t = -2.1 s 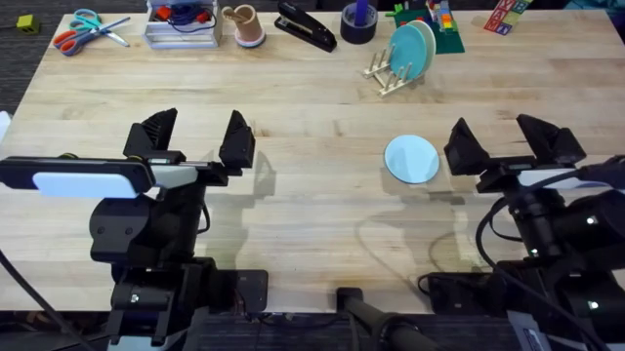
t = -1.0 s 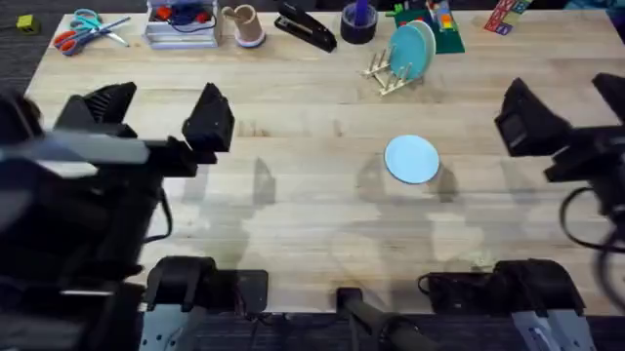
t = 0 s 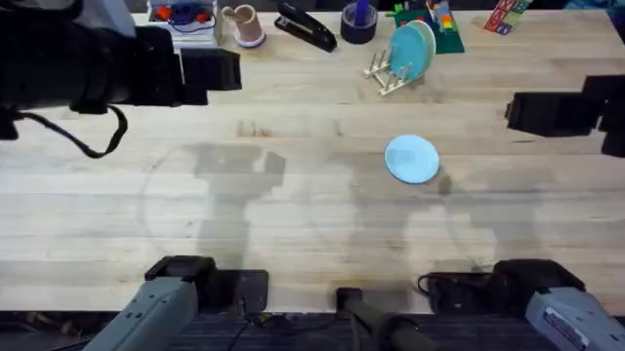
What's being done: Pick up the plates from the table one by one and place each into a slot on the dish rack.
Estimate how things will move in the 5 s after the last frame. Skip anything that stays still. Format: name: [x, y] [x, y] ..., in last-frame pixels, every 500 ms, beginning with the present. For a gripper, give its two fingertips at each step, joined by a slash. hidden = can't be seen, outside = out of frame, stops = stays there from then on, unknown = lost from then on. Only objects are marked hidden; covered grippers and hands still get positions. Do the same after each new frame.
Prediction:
robot's left gripper: [158, 71]/[223, 71] [201, 71]/[213, 71] [284, 91]/[284, 91] [346, 94]/[346, 94] [392, 110]/[392, 110] [407, 134]/[407, 134] [408, 148]/[408, 148] [400, 161]/[400, 161] stops
robot's right gripper: [517, 109]/[590, 107] [517, 110]/[590, 108] [522, 123]/[597, 121] [528, 120]/[605, 118] [528, 120]/[605, 118] [528, 120]/[605, 118] [528, 120]/[605, 118] [528, 120]/[605, 118] [527, 122]/[604, 120] [527, 122]/[604, 121] [507, 122]/[576, 120]

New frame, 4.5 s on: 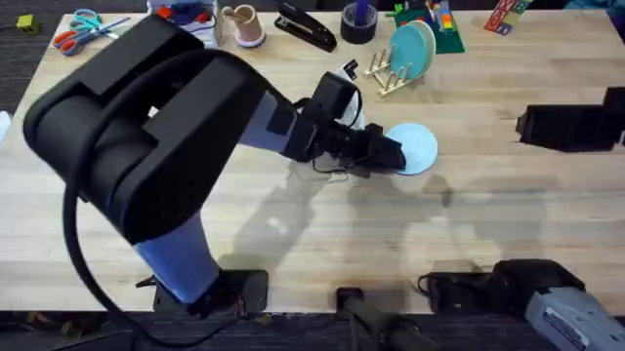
robot's right gripper: [527, 122]/[604, 121] [507, 122]/[576, 120] [490, 105]/[542, 114] [477, 100]/[504, 117] [451, 121]/[468, 137] [438, 129]/[454, 144] [427, 133]/[446, 143] [417, 130]/[434, 141] [398, 134]/[411, 145] [404, 141]/[406, 142] [407, 144]/[408, 144]

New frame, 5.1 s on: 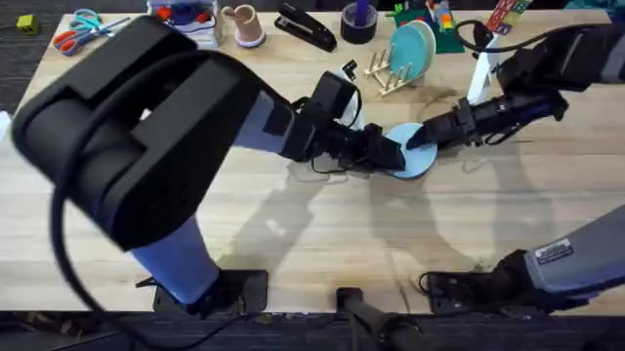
light blue plate: [410, 150] [443, 107] [479, 65] [509, 30] [518, 11] [522, 2] hidden [453, 0] [439, 9] [425, 18] [415, 24]
robot's left gripper: [402, 165]/[402, 165] [383, 147]/[383, 147] [322, 133]/[322, 133] [302, 83]/[302, 83] [269, 66]/[326, 81] stops
robot's right gripper: [409, 147]/[410, 147] [435, 112]/[435, 112] [484, 59]/[485, 59] [513, 19]/[513, 19] [527, 6]/[527, 6] outside outside outside outside [426, 11]/[426, 11] [416, 24]/[416, 24]

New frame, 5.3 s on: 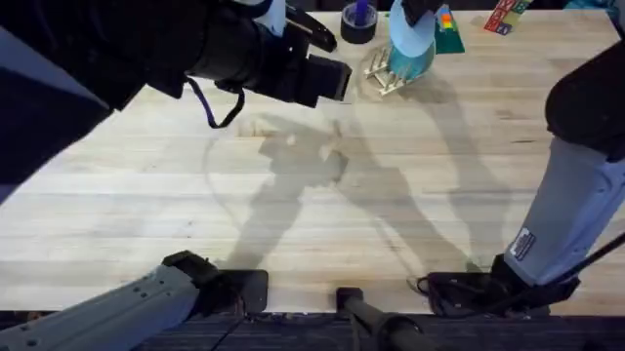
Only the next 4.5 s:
light blue plate: [412, 25] [410, 25] [405, 32] [402, 39] [400, 46] [399, 54] stops
robot's right gripper: [415, 21]/[415, 21] [413, 20]/[413, 20] [406, 32]/[406, 32] [403, 39]/[403, 39] [403, 40]/[403, 39] [401, 41]/[406, 38] [402, 46]/[408, 43] [405, 26]/[429, 13] outside [445, 31]/[492, 22]

